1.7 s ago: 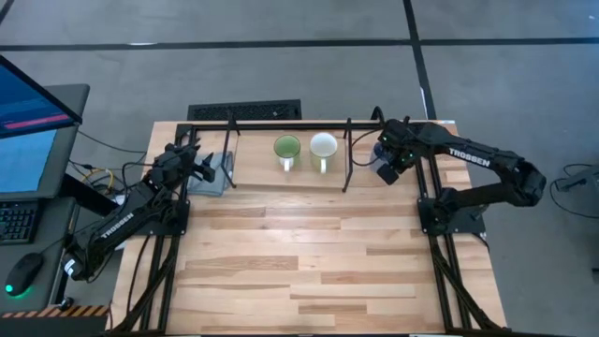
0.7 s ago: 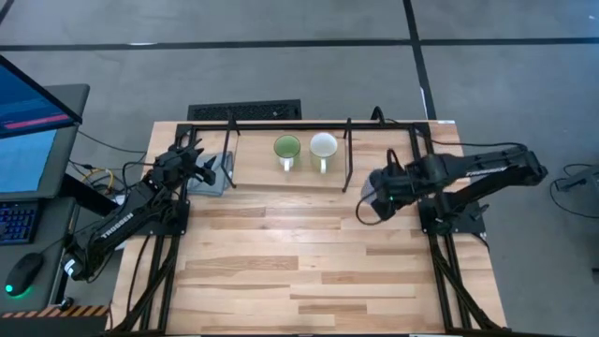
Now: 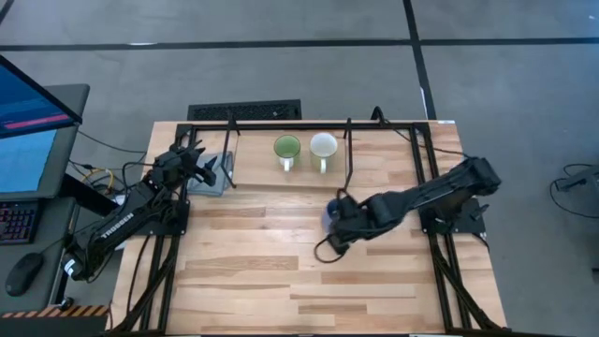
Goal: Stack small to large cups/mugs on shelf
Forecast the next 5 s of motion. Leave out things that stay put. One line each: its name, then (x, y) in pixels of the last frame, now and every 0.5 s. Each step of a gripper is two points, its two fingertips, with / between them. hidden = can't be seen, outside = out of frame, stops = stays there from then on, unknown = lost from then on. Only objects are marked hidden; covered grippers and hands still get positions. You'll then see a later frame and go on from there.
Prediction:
blue mug: (334, 220) (322, 224) (310, 227) (302, 230) (301, 230) (299, 230) (299, 230) (297, 230) (294, 232) (291, 235) (290, 236)
robot's right gripper: (349, 230)/(352, 227) (315, 239)/(318, 237) (303, 238)/(306, 236) (316, 240)/(319, 238) (314, 238)/(317, 236) (310, 240)/(314, 238) (308, 242)/(312, 240) (302, 244)/(307, 241) (300, 244)/(307, 241) (287, 253)/(297, 248) (272, 256)/(282, 250)

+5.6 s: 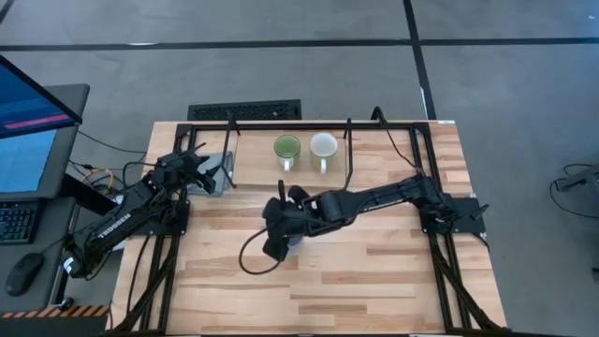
robot's left gripper: (210, 157)/(220, 166) (214, 158)/(223, 167) (213, 154)/(222, 163) (213, 153)/(222, 162) (214, 159)/(223, 168) (218, 165)/(225, 175) (216, 165)/(225, 175) (210, 151)/(219, 161) (213, 154)/(219, 166) (223, 172)/(224, 187) (234, 181)/(234, 197)
robot's right gripper: (268, 229)/(273, 216) (281, 198)/(285, 185) (294, 164)/(297, 151) (334, 161)/(338, 149) (360, 165)/(364, 154) (369, 165)/(372, 154) (372, 159)/(376, 149) (372, 159)/(376, 149) (373, 162)/(377, 152) (372, 164)/(376, 153) (383, 170)/(386, 159)

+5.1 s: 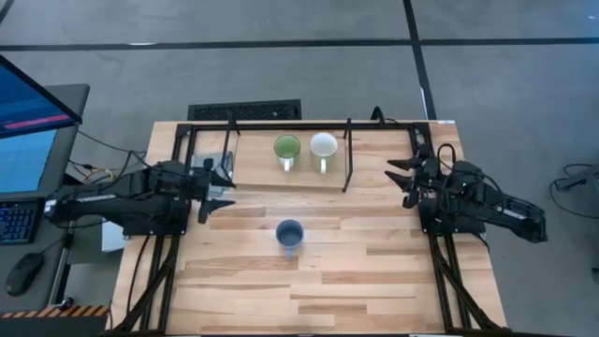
robot's left gripper: (236, 185)/(235, 201) (250, 202)/(248, 218) (261, 215)/(261, 230) (271, 239)/(275, 254) (282, 248)/(290, 262) (286, 253)/(297, 265) (285, 249)/(296, 258) (277, 246)/(290, 253) (277, 246)/(289, 253) (277, 246)/(289, 253) (281, 240)/(293, 247)
robot's right gripper: (384, 171)/(387, 161) (381, 176)/(383, 166) (379, 181)/(382, 170) stops

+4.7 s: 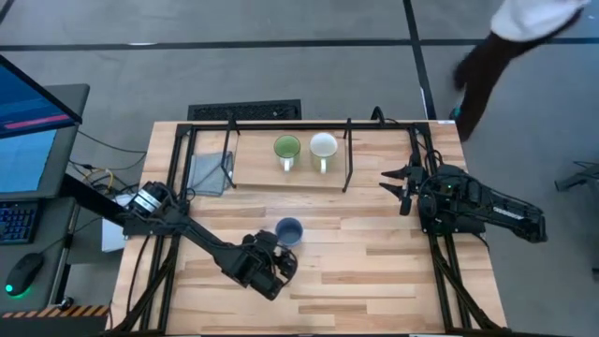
blue mug: (288, 234) (290, 231) (288, 230) (287, 229) (287, 226) (287, 224) (275, 208) (263, 193) (260, 172) (245, 160) (248, 156)
robot's left gripper: (278, 243)/(291, 251) (282, 240)/(292, 246) (283, 241)/(288, 244) (284, 241)/(285, 242) (284, 238)/(285, 239) (284, 236)/(285, 236) (280, 230)/(281, 230) (259, 208)/(261, 208) (258, 186)/(260, 187) (244, 174)/(246, 175) (245, 166)/(247, 166)

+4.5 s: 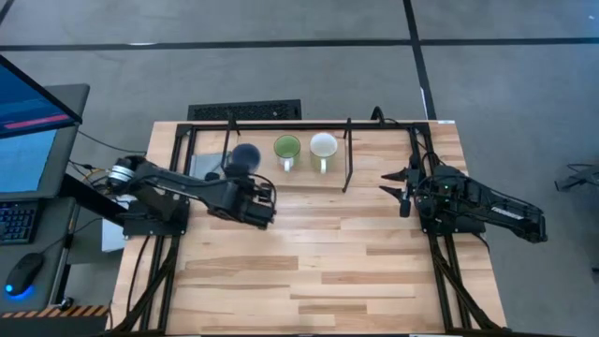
blue mug: (245, 160) (248, 156) (252, 153) stops
robot's left gripper: (244, 174)/(246, 175) (245, 166)/(247, 166) (253, 161)/(255, 161) (254, 163)/(256, 164) (255, 166)/(257, 166) stops

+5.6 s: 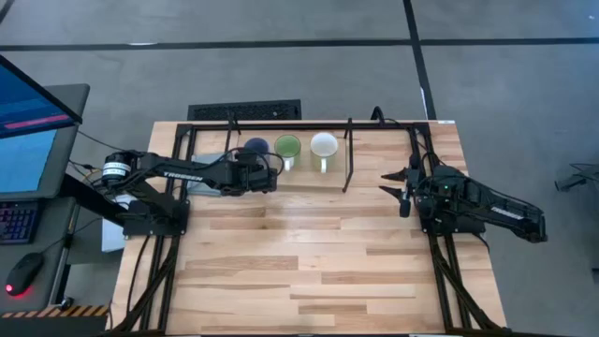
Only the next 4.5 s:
robot's left gripper: (255, 169)/(259, 170) (255, 170)/(260, 170) (255, 170)/(260, 170) (255, 170)/(260, 170) (255, 169)/(261, 170) (253, 170)/(266, 173) (257, 172)/(271, 176) (253, 174)/(267, 177) (254, 177)/(268, 180) (257, 177)/(271, 181)

